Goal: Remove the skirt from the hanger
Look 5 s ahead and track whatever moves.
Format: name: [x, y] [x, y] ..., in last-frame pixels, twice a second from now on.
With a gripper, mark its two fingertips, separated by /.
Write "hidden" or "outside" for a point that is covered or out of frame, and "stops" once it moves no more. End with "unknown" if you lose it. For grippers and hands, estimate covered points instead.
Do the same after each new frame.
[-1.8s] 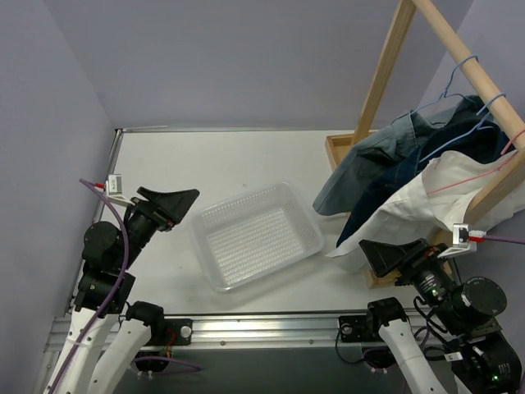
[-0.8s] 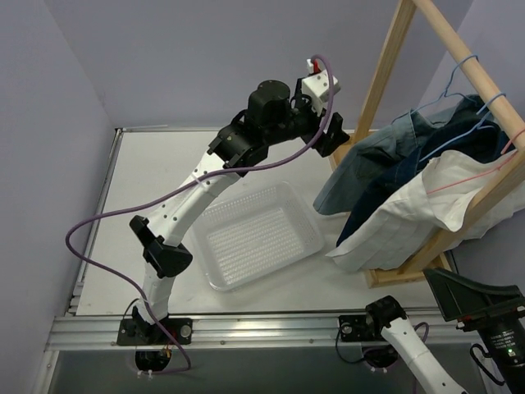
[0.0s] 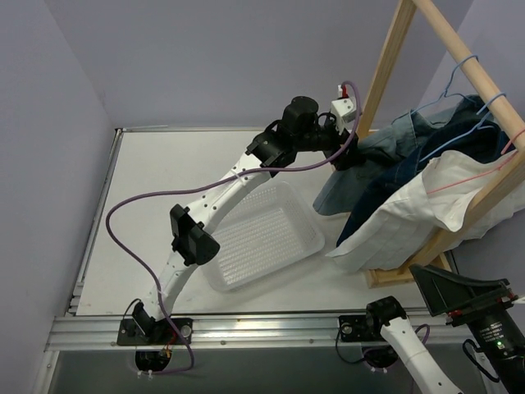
light blue denim skirt: [389, 158] [392, 149] [397, 140] [398, 134] [385, 131] [339, 143] [295, 174] [280, 199] [273, 206] [266, 213] [271, 209]
blue wire hanger: [435, 111] [433, 107] [427, 92] [427, 84] [408, 80] [354, 95] [313, 127] [303, 151] [300, 159] [297, 167] [307, 168]
robot's left gripper: [355, 141]/[366, 160] [371, 153]/[372, 153] [376, 141]/[376, 142] [376, 129]/[377, 130] [355, 129]/[355, 129] [303, 139]/[303, 139] [257, 176]/[257, 176] [250, 198]/[250, 198] [244, 208]/[244, 209] [239, 214]/[239, 215] [235, 209]/[240, 219]
robot's right gripper: [413, 265]/[426, 265] [392, 249]/[408, 251] [398, 259]/[413, 260] [399, 261]/[416, 262] [393, 253]/[413, 254] [373, 235]/[397, 236] [359, 177]/[384, 182] [330, 144]/[351, 148] [288, 147]/[316, 147] [284, 139]/[310, 140] [300, 145]/[302, 145]

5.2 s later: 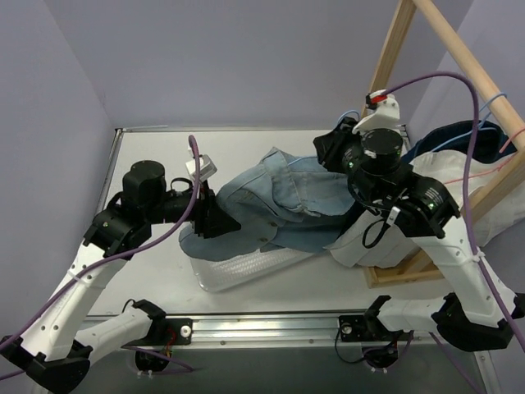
light blue denim skirt: [274, 207] [264, 205] [233, 196] [221, 197] [226, 205] [222, 227] [234, 236] [236, 240] stops
blue wire hanger: [313, 169] [327, 168] [323, 167] [334, 171] [357, 180] [354, 173] [334, 172] [318, 170] [310, 167] [297, 177] [286, 179]
robot's left gripper: [236, 217]/[241, 227] [225, 208]/[225, 208] [193, 190]/[194, 191] [176, 187]/[176, 187] [194, 179]/[195, 179] [218, 198]/[218, 198] [239, 214]/[249, 219] [228, 185]/[250, 199] [236, 164]/[259, 183] [256, 151]/[278, 172] [264, 165]/[271, 169]
robot's right gripper: [320, 139]/[322, 140] [349, 140]/[351, 140] [338, 138]/[341, 139] [362, 137]/[364, 139] [351, 125]/[351, 125] [335, 107]/[335, 107] [320, 115]/[320, 115] [316, 125]/[316, 125] [317, 128]/[317, 128] [309, 137]/[309, 137] [301, 138]/[301, 138]

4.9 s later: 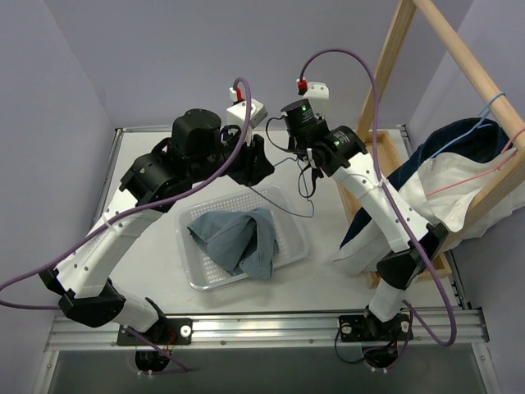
blue wire hanger: [287, 179] [279, 179] [298, 158] [360, 117] [408, 99] [431, 100] [431, 111] [427, 112] [423, 113] [431, 108] [427, 105]
robot's left gripper: [263, 164]/[274, 171] [262, 170]/[262, 170] [271, 149]/[271, 149] [321, 115]/[321, 115] [354, 98]/[354, 98] [370, 94]/[370, 94] [363, 115]/[375, 126] [330, 91]/[344, 106] [334, 134]/[347, 169] [347, 160]/[357, 183] [364, 174]/[371, 193]
robot's right gripper: [301, 138]/[301, 138] [298, 134]/[328, 137] [369, 137]/[371, 137] [371, 217]/[371, 217] [363, 269]/[363, 269] [374, 276]/[374, 276] [376, 275]/[376, 275] [379, 273]/[379, 273] [376, 251]/[376, 251] [387, 255]/[387, 255] [393, 261]/[393, 261]

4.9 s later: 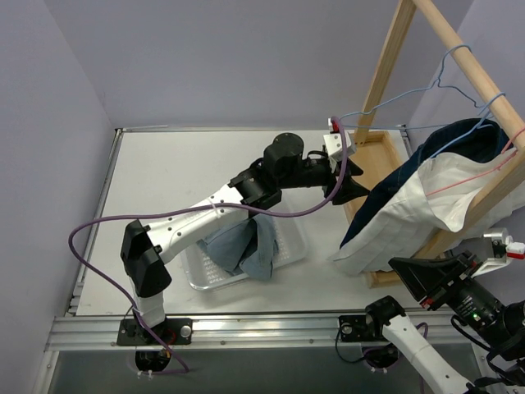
dark blue denim skirt: [422, 172] [423, 171] [427, 169] [427, 169] [424, 171] [426, 168] [426, 161] [423, 161] [410, 172] [381, 190] [333, 200]
blue wire hanger: [461, 144] [461, 144] [463, 143] [463, 143] [468, 145] [469, 141] [471, 131] [480, 121] [463, 137] [423, 156] [350, 166]
robot's left gripper: [363, 172]/[370, 192] [377, 175]/[384, 196] [390, 186]/[397, 209] [386, 184]/[394, 210] [410, 186]/[414, 201] [411, 185]/[412, 186] [416, 169]/[416, 170] [426, 150]/[426, 151] [427, 164]/[427, 165] [386, 176]/[387, 176] [313, 180]/[313, 181]
robot's right gripper: [391, 259]/[391, 259] [396, 267]/[396, 267] [400, 270]/[400, 270] [399, 268]/[399, 268] [408, 270]/[408, 270] [406, 269]/[406, 269] [408, 270]/[408, 270] [408, 270]/[408, 270] [409, 273]/[409, 273] [407, 268]/[407, 268] [357, 219]/[358, 219]

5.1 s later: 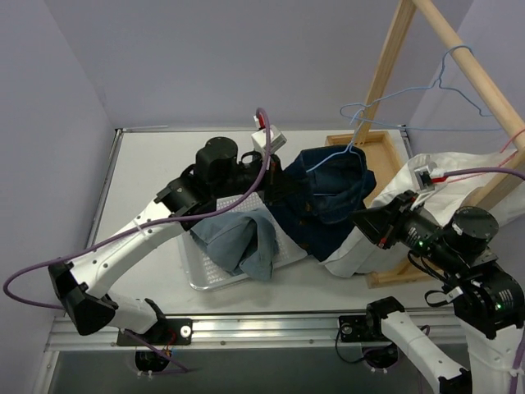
dark blue denim skirt: [322, 200] [297, 223] [297, 230] [292, 235] [290, 237] [291, 238] [292, 238] [286, 231] [274, 192] [229, 187] [224, 218]
blue wire hanger: [331, 167] [310, 180] [311, 187] [304, 193] [306, 199] [315, 205] [324, 204] [314, 209] [338, 231] [366, 245] [361, 243]
robot's left gripper: [300, 186]/[300, 186] [266, 201]/[267, 202] [266, 208]/[267, 209] [267, 206]/[271, 214] [272, 201]/[272, 202] [262, 197]/[263, 198] [253, 205]/[254, 206] [262, 197]/[263, 198] [257, 131]/[258, 131] [222, 125]/[223, 125] [247, 189]/[248, 190]
robot's right gripper: [349, 213]/[350, 213] [328, 166]/[333, 165] [323, 153]/[328, 153] [314, 155]/[314, 155] [320, 161]/[320, 161] [342, 176]/[342, 176] [368, 179]/[368, 179] [330, 162]/[330, 162] [358, 166]/[358, 166] [404, 186]/[404, 186] [390, 184]/[390, 184]

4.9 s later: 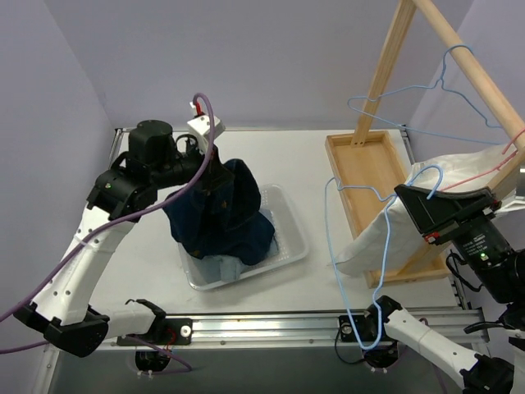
dark blue denim skirt: [221, 215] [231, 226] [243, 229] [245, 233] [244, 239] [244, 235] stops
blue wire hanger: [364, 245] [353, 238] [354, 238] [353, 237] [340, 235] [317, 227] [304, 222] [300, 215] [297, 207] [299, 206] [305, 204]
robot's left gripper: [234, 176]/[234, 177] [277, 207]/[277, 208] [265, 212]/[265, 213] [261, 208]/[262, 208] [249, 230]/[250, 230] [245, 209]/[267, 212] [220, 180]/[245, 187] [246, 180]/[261, 207] [255, 203]/[270, 231] [271, 215]/[277, 225] [270, 212]/[270, 212]
robot's right gripper: [397, 186]/[397, 186] [383, 181]/[383, 181] [384, 181]/[384, 181] [383, 181]/[383, 181] [369, 183]/[369, 183] [331, 182]/[331, 182] [319, 179]/[319, 179] [317, 176]/[317, 176] [317, 166]/[317, 166] [316, 165]/[316, 165] [319, 167]/[345, 170]

